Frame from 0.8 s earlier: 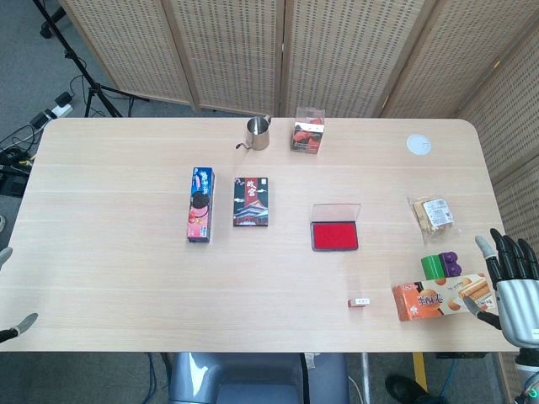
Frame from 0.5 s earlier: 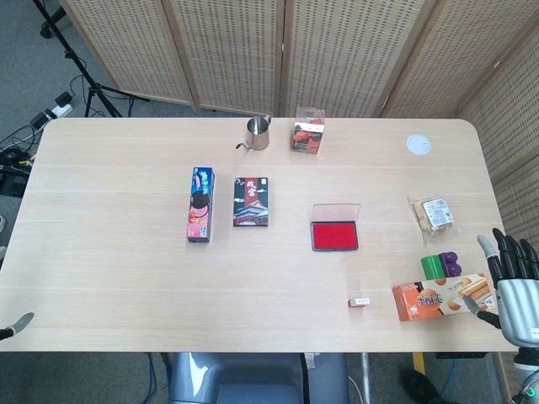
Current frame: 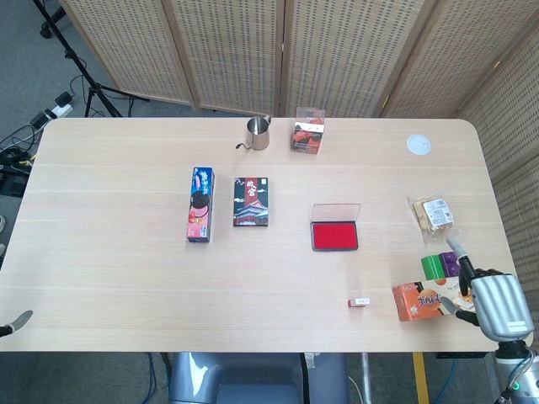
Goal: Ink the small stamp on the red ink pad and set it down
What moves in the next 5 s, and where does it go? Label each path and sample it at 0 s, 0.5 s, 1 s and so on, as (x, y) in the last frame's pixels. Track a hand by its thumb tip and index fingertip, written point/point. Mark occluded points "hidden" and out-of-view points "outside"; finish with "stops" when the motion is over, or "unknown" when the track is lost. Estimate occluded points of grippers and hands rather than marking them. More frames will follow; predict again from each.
small white and red stamp: (359, 302) (359, 302) (359, 302) (359, 302) (359, 302) (359, 302) (358, 303) (353, 292) (347, 251) (340, 234) (336, 231)
left robot hand: (32, 311)/(3, 246) (35, 309)/(9, 243) (38, 309)/(14, 243) (39, 308)/(15, 243) (38, 308)/(14, 243) (38, 309)/(14, 243) (37, 309)/(14, 244) (36, 309)/(13, 244) (38, 309)/(16, 244) stops
right robot hand: (441, 298)/(448, 239) (407, 314)/(398, 268) (384, 319)/(373, 286) (375, 313)/(367, 288) (369, 311)/(361, 289) (367, 308)/(360, 293) (366, 306)/(361, 297) (361, 295)/(357, 287) (354, 254)/(352, 245) (347, 237)/(344, 228) (340, 234)/(339, 226)

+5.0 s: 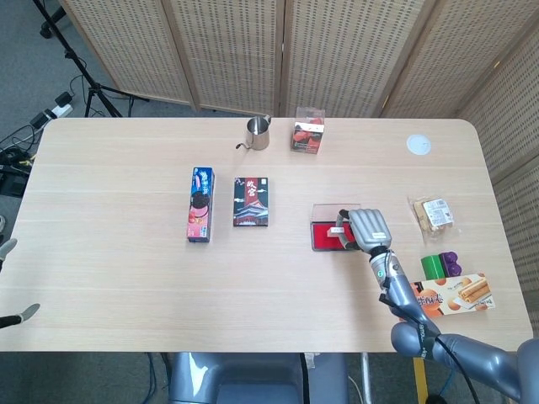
small white and red stamp: (336, 231) (336, 233) (337, 234) (338, 233) (339, 229) (351, 228) (370, 231) stops
left robot hand: (39, 305)/(16, 240) (39, 305)/(16, 240) (40, 305)/(19, 240) (41, 305)/(19, 240) (41, 305)/(19, 240) (42, 306)/(21, 241) (46, 307)/(26, 242) (47, 307)/(29, 242) (48, 307)/(30, 243) (47, 307)/(29, 243) (44, 309)/(24, 244)
right robot hand: (340, 234)/(339, 226) (340, 235)/(339, 227) (341, 237)/(340, 229) (342, 236)/(340, 228) (344, 231)/(342, 224) (357, 230)/(355, 222) (376, 232)/(375, 224) (378, 233)/(377, 226) (378, 237)/(377, 226) (378, 239)/(377, 224) (392, 247)/(395, 214)

